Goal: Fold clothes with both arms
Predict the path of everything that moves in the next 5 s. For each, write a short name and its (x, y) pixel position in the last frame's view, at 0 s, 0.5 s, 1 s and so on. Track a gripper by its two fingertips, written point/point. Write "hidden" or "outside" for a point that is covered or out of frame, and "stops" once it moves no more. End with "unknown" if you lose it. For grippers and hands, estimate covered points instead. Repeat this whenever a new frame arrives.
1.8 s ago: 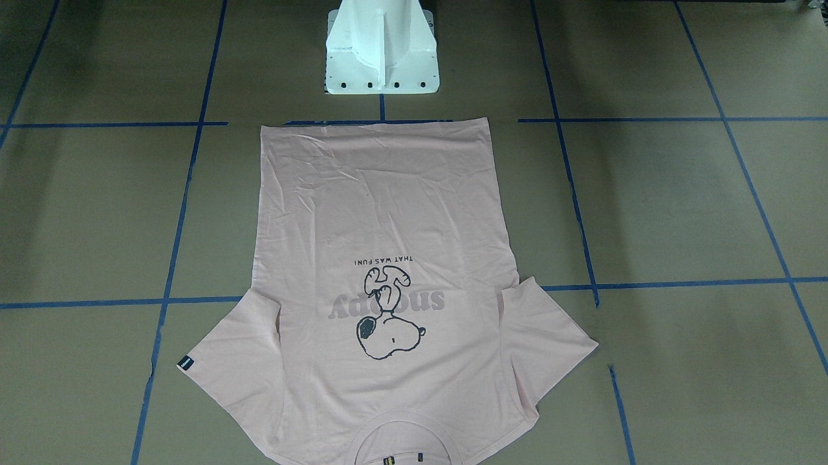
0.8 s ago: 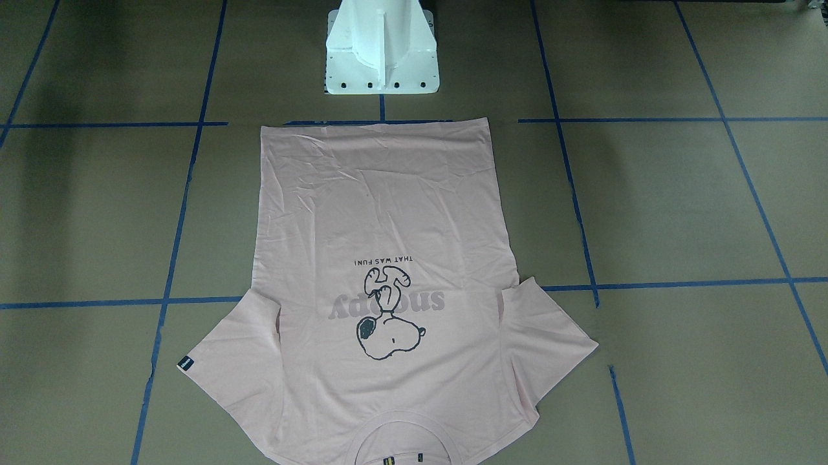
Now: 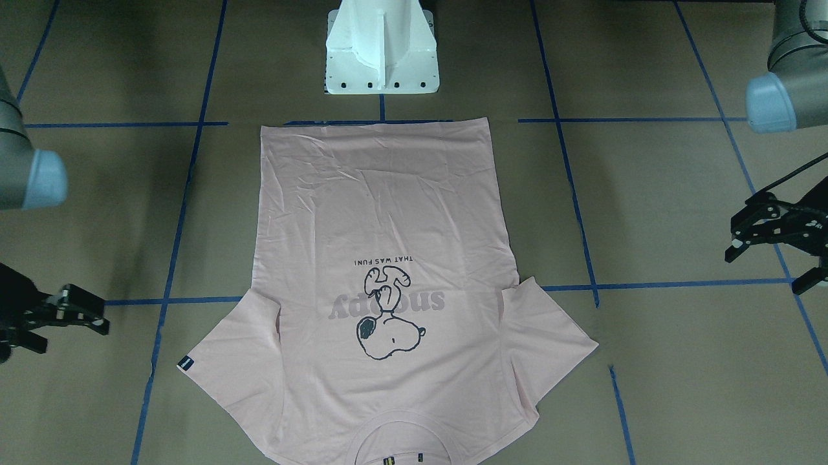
robot's left gripper: (792, 288)/(730, 259) (768, 295)/(705, 273) (761, 295)/(699, 277) (757, 297)/(696, 277) stops
robot's right gripper: (103, 330)/(44, 348) (196, 354)/(141, 369) (203, 366)/(152, 379) (208, 361)/(158, 373) (211, 357)/(169, 368) (207, 360)/(180, 366) (200, 364)/(198, 365) (239, 359)/(239, 360) (306, 344)/(305, 344) (327, 356)/(327, 356) (361, 346)/(332, 354)

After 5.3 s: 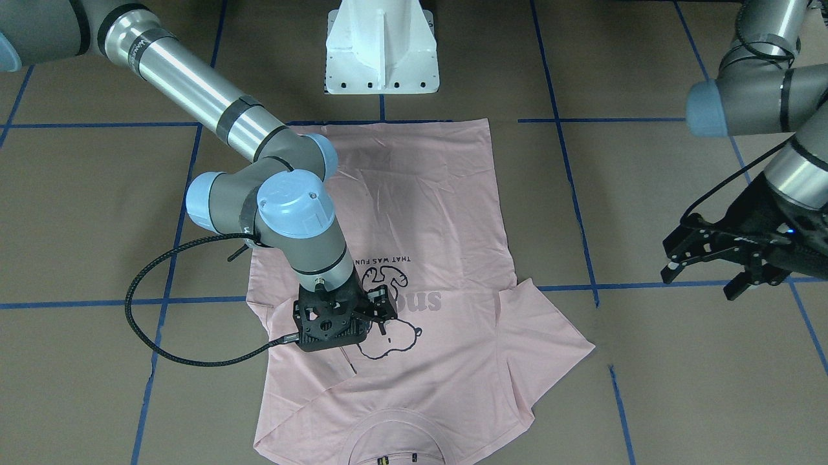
robot's left gripper: (726, 296)/(667, 279) (632, 305)/(580, 303) (618, 346)/(573, 346) (601, 352)/(567, 353) (587, 355)/(579, 355) (566, 348)/(566, 348) (504, 337)/(503, 337) (447, 354)/(445, 355) (450, 343)/(413, 345) (482, 274)/(433, 272) (546, 203)/(498, 195)
robot's right gripper: (381, 333)/(333, 342) (347, 284)/(292, 283) (298, 249)/(242, 249) (289, 246)/(233, 246) (288, 246)/(233, 246) (287, 247)/(232, 247) (284, 248)/(229, 248) (276, 252)/(222, 254) (275, 252)/(221, 254) (272, 220)/(221, 221) (273, 157)/(227, 157)

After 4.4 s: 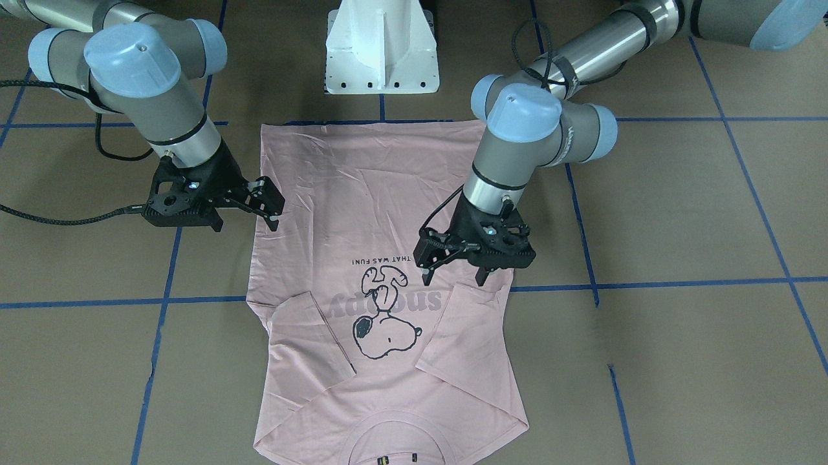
robot's left gripper: (475, 287)/(426, 285) (539, 212)/(491, 204) (552, 190)/(505, 179) (552, 194)/(505, 184) (549, 196)/(502, 185) (544, 197)/(497, 185) (543, 196)/(496, 185) (542, 196)/(494, 184) (540, 196)/(492, 184) (540, 196)/(492, 183) (546, 189)/(501, 182)
robot's right gripper: (274, 228)/(223, 229) (268, 165)/(221, 165) (291, 136)/(249, 133) (291, 136)/(250, 132) (288, 139)/(248, 135) (288, 139)/(248, 134) (286, 138)/(251, 134) (284, 138)/(252, 134) (282, 137)/(256, 133) (270, 136)/(269, 135) (278, 128)/(277, 128)

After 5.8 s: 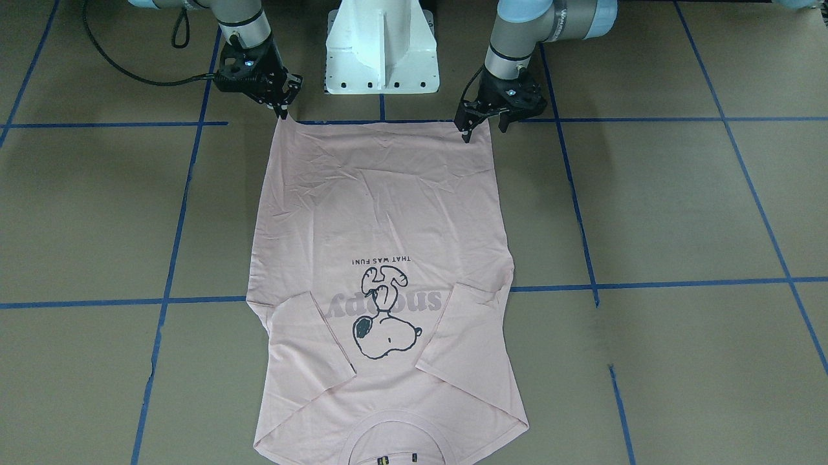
pink Snoopy T-shirt: (383, 298) (383, 298) (383, 298) (383, 298) (383, 298) (384, 270) (385, 230) (387, 205) (390, 227) (393, 250) (397, 262)
robot's left gripper: (500, 133)/(466, 141) (496, 121)/(463, 131) (495, 123)/(467, 132) (485, 127)/(473, 131) (475, 125)/(474, 125) (478, 93)/(477, 93) (476, 23)/(475, 23) (469, 37)/(468, 37) (490, 104)/(489, 104) (513, 185)/(511, 185) (546, 258)/(545, 258)
robot's right gripper: (284, 118)/(284, 118) (284, 118)/(284, 118) (283, 119)/(283, 119) (282, 119)/(282, 119) (282, 118)/(282, 118) (277, 97)/(276, 97) (262, 37)/(261, 37) (281, 57)/(280, 57) (275, 150)/(274, 150) (263, 223)/(262, 223) (260, 275)/(259, 276)

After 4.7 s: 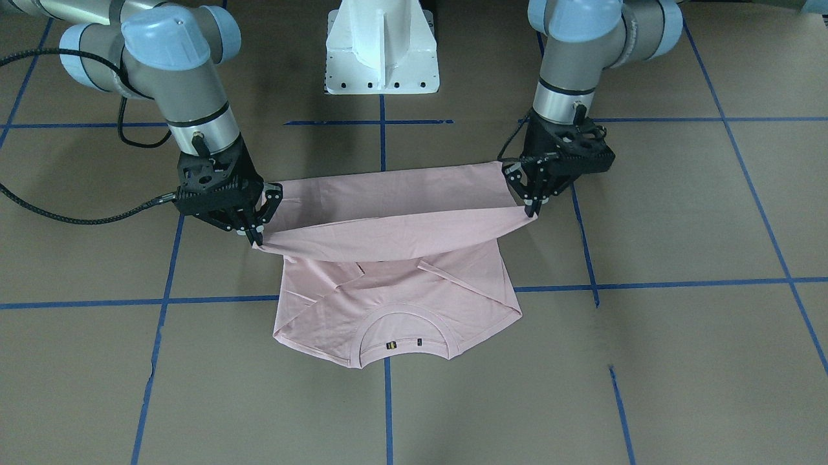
robot's left gripper: (530, 215)/(529, 215) (551, 277)/(550, 277) (549, 291)/(548, 291) (542, 294)/(541, 294) (540, 294)/(538, 294) (558, 288)/(518, 292) (555, 281)/(509, 284) (548, 270)/(500, 273) (543, 267)/(497, 270) stops
robot's right gripper: (259, 243)/(258, 244) (261, 294)/(260, 294) (260, 323)/(259, 323) (266, 339)/(265, 340) (267, 339)/(263, 340) (278, 335)/(245, 342) (275, 290)/(224, 294) (276, 220)/(231, 216) (289, 211)/(246, 207) (290, 212)/(247, 208) (289, 211)/(254, 207)

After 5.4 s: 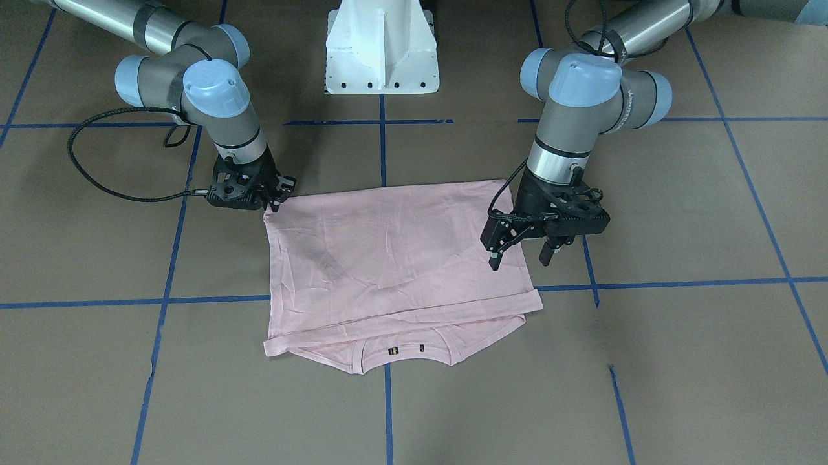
pink Snoopy T-shirt: (396, 270) (380, 261) (363, 249) (336, 212) (313, 180) stops
robot's left gripper: (541, 265)/(494, 268) (540, 264)/(493, 267) (538, 263)/(491, 266) (536, 261)/(489, 262) (529, 255)/(482, 257) (484, 201)/(444, 210) (462, 160)/(428, 174) (458, 151)/(424, 166) (455, 152)/(427, 164) (440, 160)/(439, 160) (444, 165)/(443, 165)
robot's right gripper: (276, 209)/(270, 209) (273, 207)/(272, 207) (246, 176)/(245, 176) (243, 104)/(242, 103) (263, 67)/(256, 65) (278, 88)/(241, 83) (265, 114)/(222, 113) (262, 120)/(220, 120) stops

